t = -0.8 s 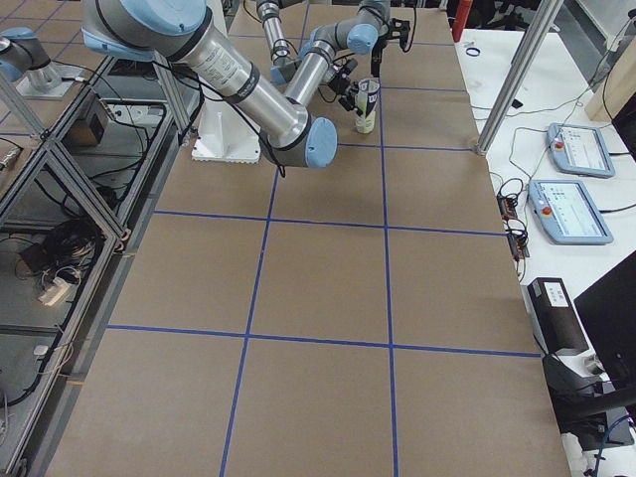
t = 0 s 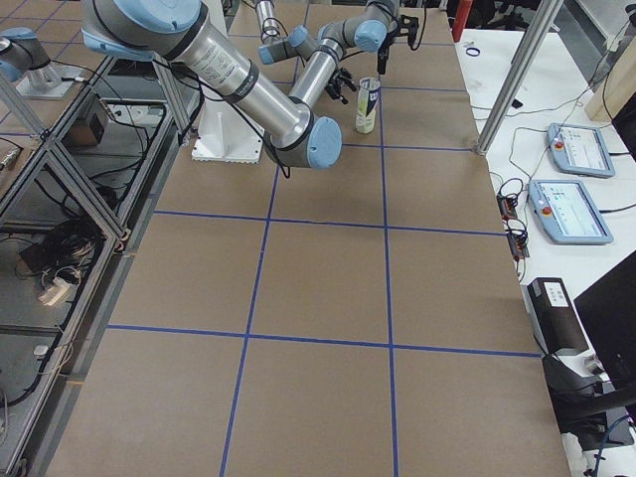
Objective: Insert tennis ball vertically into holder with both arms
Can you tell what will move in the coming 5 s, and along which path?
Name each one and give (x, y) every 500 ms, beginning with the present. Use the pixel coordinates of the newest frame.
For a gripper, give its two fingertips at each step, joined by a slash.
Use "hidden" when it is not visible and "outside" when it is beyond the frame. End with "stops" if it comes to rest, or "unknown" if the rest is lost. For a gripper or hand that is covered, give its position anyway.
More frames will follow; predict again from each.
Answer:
robot's left gripper: (346, 90)/(337, 102) (331, 82)/(319, 90) (354, 58)/(347, 65) (377, 34)/(370, 43) (383, 7)/(378, 18) outside/(377, 6) outside/(373, 4) outside stops
robot's right gripper: (388, 53)/(385, 74) (406, 73)/(404, 96) (422, 140)/(427, 164) (428, 211)/(439, 237) (420, 252)/(433, 279) (396, 279)/(403, 311) (363, 290)/(364, 324) (357, 290)/(358, 324) (366, 287)/(368, 322) (371, 290)/(374, 324) (371, 288)/(374, 323)

